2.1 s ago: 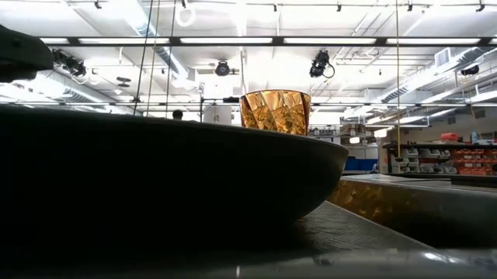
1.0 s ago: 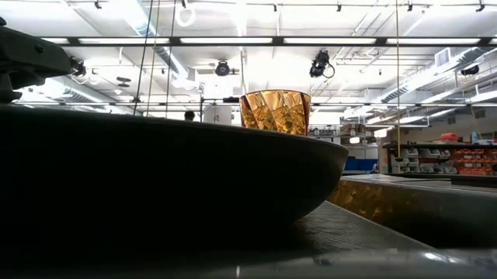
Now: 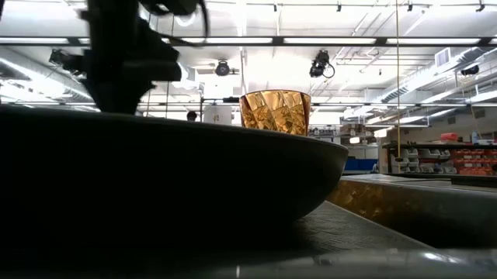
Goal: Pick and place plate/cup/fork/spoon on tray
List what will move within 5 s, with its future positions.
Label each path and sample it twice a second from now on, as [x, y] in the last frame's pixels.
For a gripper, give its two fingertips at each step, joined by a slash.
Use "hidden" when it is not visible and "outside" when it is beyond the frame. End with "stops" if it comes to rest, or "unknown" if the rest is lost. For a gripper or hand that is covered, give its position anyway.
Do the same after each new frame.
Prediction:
robot's left gripper: [115, 130]/[122, 133] [132, 143]/[135, 146] [136, 165]/[137, 165] [162, 163]/[169, 164] [162, 169]/[173, 170] [161, 179]/[171, 181] [163, 181]/[169, 181] [164, 179]/[168, 179] [160, 145]/[164, 144] [138, 108]/[142, 106] [128, 87]/[133, 84]

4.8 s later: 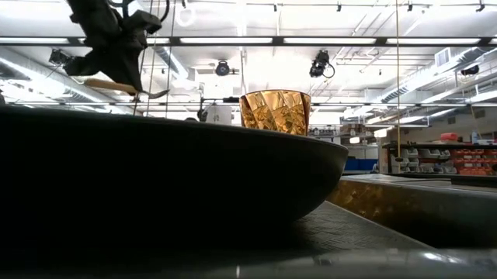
spoon with wooden handle: [124, 89] [95, 65] [62, 65] [59, 51] [102, 11] [149, 1] hidden hidden hidden hidden hidden
robot's left gripper: [133, 93]/[138, 90] [114, 73]/[118, 69] [83, 74]/[88, 69] [77, 62]/[82, 56] [113, 2]/outside [74, 4]/outside outside outside outside outside outside

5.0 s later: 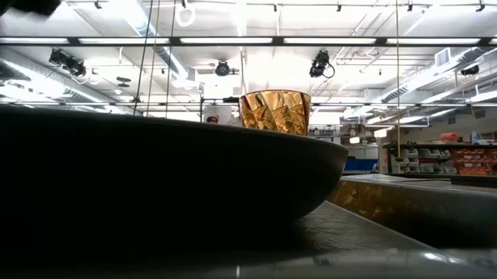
robot's left gripper: outside [177, 6]/outside outside outside outside outside outside [62, 95]/[61, 95] outside outside outside
robot's right gripper: outside outside outside [401, 5]/[401, 5] [390, 44]/[390, 45] stops

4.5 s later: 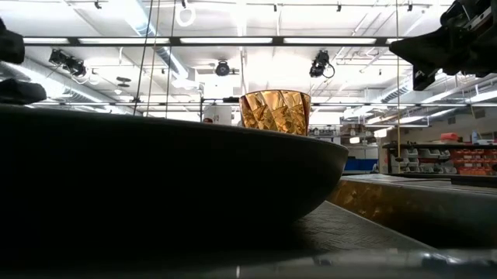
robot's left gripper: outside outside outside outside [17, 162]/outside [6, 180]/outside outside [8, 150]/outside outside outside outside

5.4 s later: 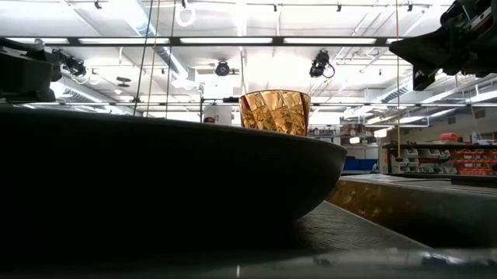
robot's left gripper: outside [6, 138]/outside [37, 82]/[36, 82] [112, 72]/[112, 71] [119, 37]/[119, 36] [107, 4]/[107, 4] [91, 25]/[91, 25] [79, 32]/[76, 30] [80, 38]/[76, 35] stops

